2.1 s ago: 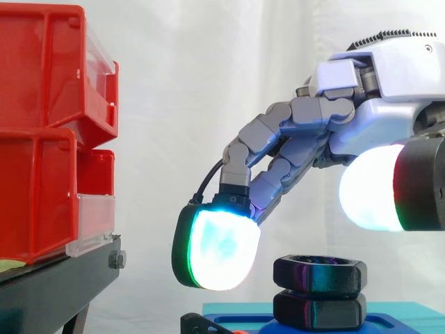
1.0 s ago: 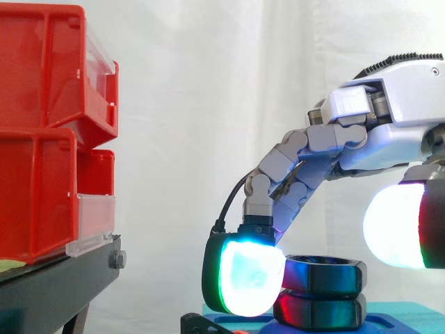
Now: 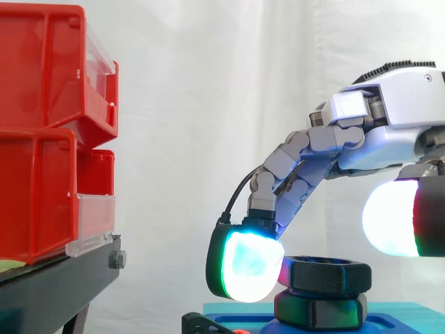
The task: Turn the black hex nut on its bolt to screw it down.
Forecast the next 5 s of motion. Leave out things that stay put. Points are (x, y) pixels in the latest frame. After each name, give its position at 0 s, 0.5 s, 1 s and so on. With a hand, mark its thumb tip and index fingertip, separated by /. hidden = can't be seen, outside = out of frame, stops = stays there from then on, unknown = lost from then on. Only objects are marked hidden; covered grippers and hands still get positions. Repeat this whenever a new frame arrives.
robot hand with glowing fingertips: (369, 224)/(254, 294) (371, 221)/(262, 287) (373, 219)/(268, 281) (372, 213)/(266, 271) (377, 217)/(263, 279) (381, 222)/(259, 287) (381, 224)/(257, 289) (380, 225)/(254, 293) (381, 224)/(252, 285) (376, 211)/(251, 272) (370, 198)/(250, 258)

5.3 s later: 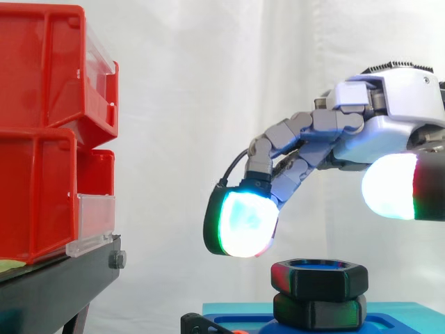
robot hand with glowing fingertips: (367, 191)/(249, 250) (371, 208)/(239, 275) (375, 224)/(235, 296) (380, 235)/(241, 304) (384, 240)/(248, 301) (387, 243)/(257, 298) (379, 219)/(256, 275) (364, 174)/(241, 244) (380, 175)/(240, 266) (394, 200)/(241, 293) (405, 224)/(243, 314)

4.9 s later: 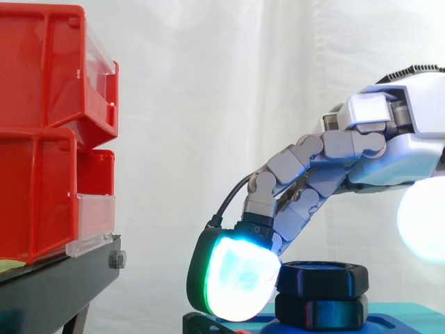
robot hand with glowing fingertips: (403, 223)/(242, 312) (413, 231)/(245, 318) (408, 246)/(247, 303) (396, 262)/(247, 290) (366, 280)/(245, 285) (363, 285)/(244, 286) (360, 299)/(238, 298) (359, 304)/(235, 306) (358, 302)/(235, 306) (370, 262)/(227, 263) (428, 175)/(290, 202)

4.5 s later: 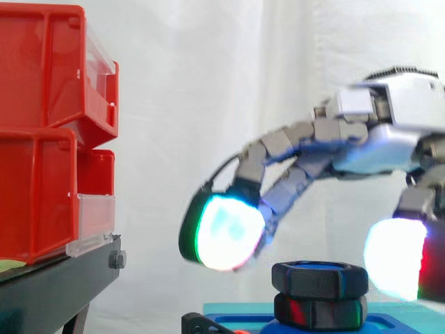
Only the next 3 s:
robot hand with glowing fingertips: (370, 262)/(227, 263) (428, 175)/(290, 202) (444, 31)/(375, 54) (444, 132)/(444, 136) outside outside outside

